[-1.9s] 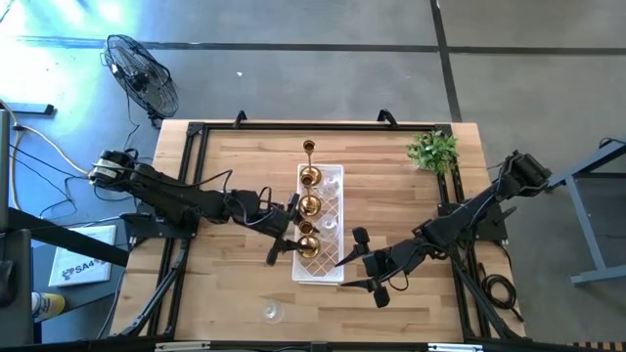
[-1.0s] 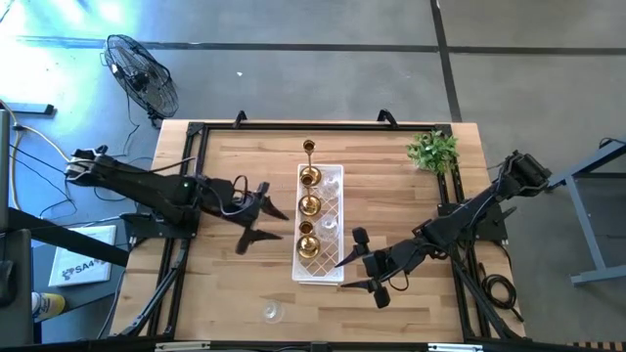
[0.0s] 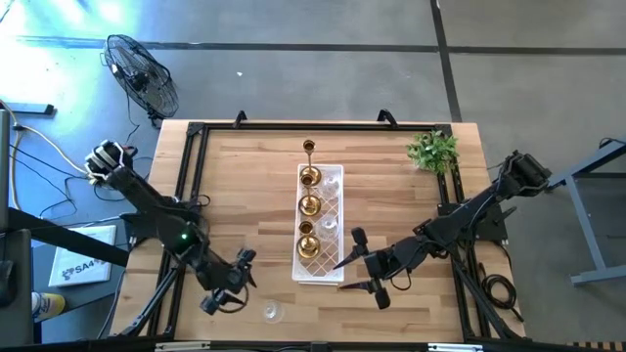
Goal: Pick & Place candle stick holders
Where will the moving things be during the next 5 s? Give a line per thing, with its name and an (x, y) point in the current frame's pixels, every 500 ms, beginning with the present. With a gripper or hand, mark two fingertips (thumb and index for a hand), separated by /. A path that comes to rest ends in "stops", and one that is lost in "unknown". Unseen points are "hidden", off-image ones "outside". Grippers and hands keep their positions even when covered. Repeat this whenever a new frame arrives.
clear glass candle holder: (272, 312) (272, 312) (272, 313) (273, 316) (275, 316) (276, 314) (278, 311) (281, 308) (282, 308) (284, 308) (288, 319)
robot's left gripper: (256, 288)/(245, 304) (264, 302)/(253, 317) (271, 307)/(261, 322) (279, 310)/(269, 326) (279, 310)/(270, 326) (285, 309)/(276, 325) (288, 304)/(280, 320) (290, 303)/(285, 314) (291, 302)/(287, 313) (294, 302)/(290, 313) (300, 315)/(294, 327)
robot's right gripper: (340, 288)/(334, 271) (340, 290)/(334, 272) (341, 292)/(334, 274) (344, 296)/(336, 279) (346, 301)/(338, 284) (345, 298)/(337, 282) (345, 298)/(337, 282) (345, 298)/(337, 282) (346, 299)/(337, 283) (352, 309)/(342, 293) (356, 313)/(346, 297)

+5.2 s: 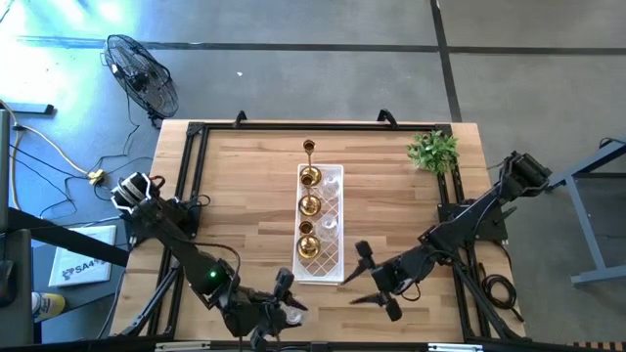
clear glass candle holder: (292, 315) (314, 294) (314, 296) (315, 298) (317, 296) (321, 292) (325, 288) (330, 284) (335, 280) stops
robot's left gripper: (307, 310)/(302, 322) (326, 290)/(321, 303) (327, 293)/(321, 305) (326, 294)/(321, 306) (331, 296)/(326, 308) (340, 280)/(335, 293) (340, 281)/(335, 293) (345, 276)/(340, 288) (350, 275)/(344, 287) stops
robot's right gripper: (350, 304)/(342, 287) (348, 301)/(340, 283) (348, 303)/(340, 284) (355, 314)/(341, 287) (343, 293)/(336, 264) (333, 292)/(327, 265) (334, 297)/(326, 269) (333, 297)/(325, 268) stops

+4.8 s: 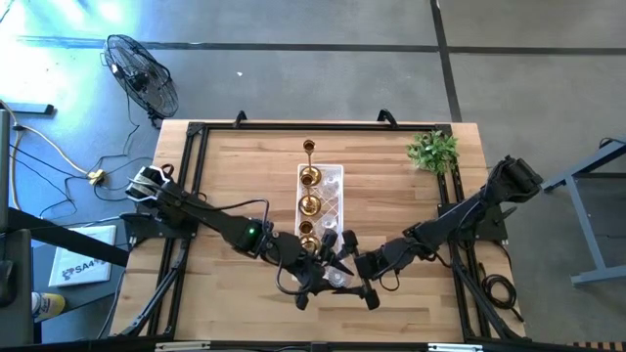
clear glass candle holder: (337, 278) (338, 278) (338, 276) (338, 268) (326, 268) (322, 261) (324, 267) (326, 267) stops
robot's left gripper: (353, 275)/(347, 287) (353, 275)/(347, 287) (358, 270)/(345, 298) (343, 288)/(325, 321) (309, 292)/(297, 325) (286, 299)/(276, 332) (285, 295)/(277, 327) stops
robot's right gripper: (332, 293)/(324, 269) (331, 291)/(324, 269) (331, 290)/(325, 268) (329, 283)/(324, 260) (318, 283)/(313, 261) (311, 275)/(308, 253) (314, 282)/(309, 261) (316, 278)/(316, 256) stops

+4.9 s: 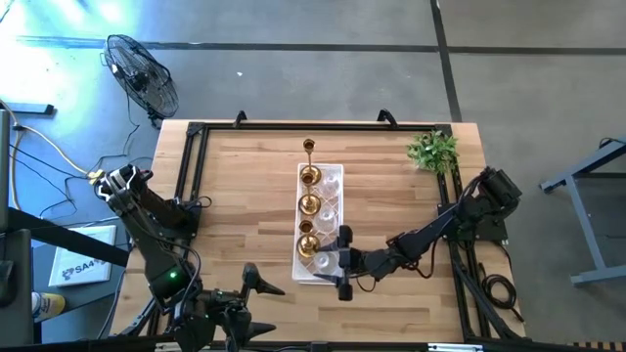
robot's left gripper: (284, 294)/(276, 326) (284, 294)/(276, 326) (284, 295)/(276, 327) (283, 297)/(273, 328) (283, 297)/(272, 328) (283, 314)/(268, 346) (303, 280)/(297, 310) (307, 270)/(306, 271) (287, 206)/(287, 206) (272, 209)/(272, 209) (264, 218)/(264, 218)
robot's right gripper: (313, 274)/(314, 252) (313, 275)/(314, 251) (315, 278)/(315, 253) (314, 277)/(315, 251) (325, 274)/(332, 248) (347, 257)/(361, 235) (352, 257)/(365, 236) (378, 222)/(378, 221) (421, 167)/(421, 167) (421, 209)/(421, 209) (413, 240)/(413, 240)

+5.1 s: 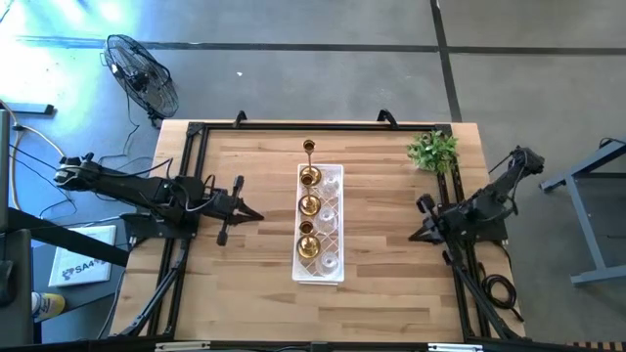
robot's left gripper: (264, 219)/(264, 219) (259, 223)/(259, 223) (253, 231)/(253, 231) (248, 228)/(248, 228) (251, 215)/(251, 215) (252, 210)/(252, 210) stops
robot's right gripper: (409, 239)/(409, 239) (399, 236)/(399, 236) (395, 231)/(395, 231) (394, 228)/(394, 228) (392, 218)/(392, 218) (392, 215)/(392, 215) (390, 210)/(390, 210) stops

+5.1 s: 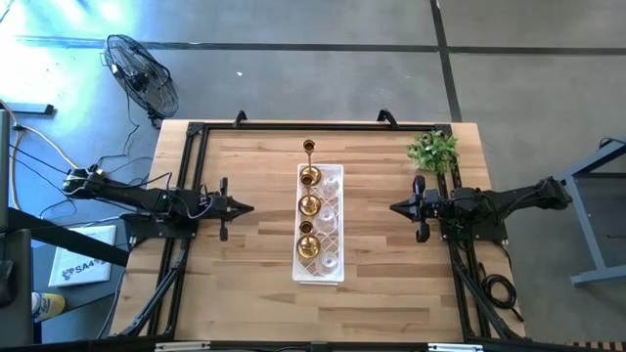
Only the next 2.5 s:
human hand: outside outside outside outside (0, 290)/(8, 281) (0, 277)/(11, 266)

